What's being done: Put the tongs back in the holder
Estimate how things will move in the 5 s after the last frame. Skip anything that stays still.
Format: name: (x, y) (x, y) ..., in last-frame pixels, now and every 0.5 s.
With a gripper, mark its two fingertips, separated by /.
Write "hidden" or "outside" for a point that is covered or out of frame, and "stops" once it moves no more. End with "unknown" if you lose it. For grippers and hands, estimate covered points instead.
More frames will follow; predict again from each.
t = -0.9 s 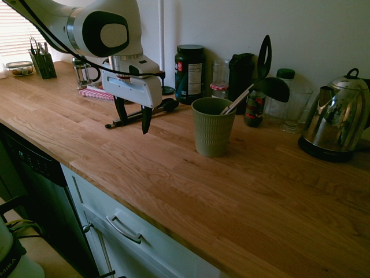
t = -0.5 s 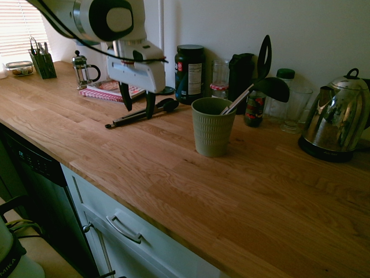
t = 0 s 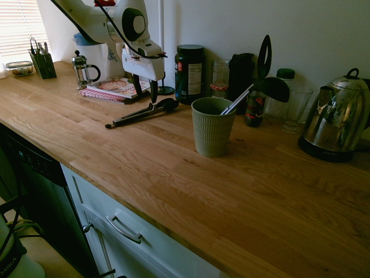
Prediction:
black-tipped metal tongs: (145, 113) (145, 113) (145, 113) (144, 113) (144, 111) (156, 85) (182, 33) (214, 21) (238, 39) (242, 67) (234, 83)
robot gripper: (140, 96)/(154, 104) (143, 102)/(154, 108) (145, 106)/(153, 110) (146, 108)/(151, 111) (147, 107)/(150, 109) (158, 81)/(161, 83) (182, 29)/(186, 31) (214, 14)/(218, 16) (236, 34)/(240, 36) (238, 63)/(242, 65) (231, 78)/(234, 81)

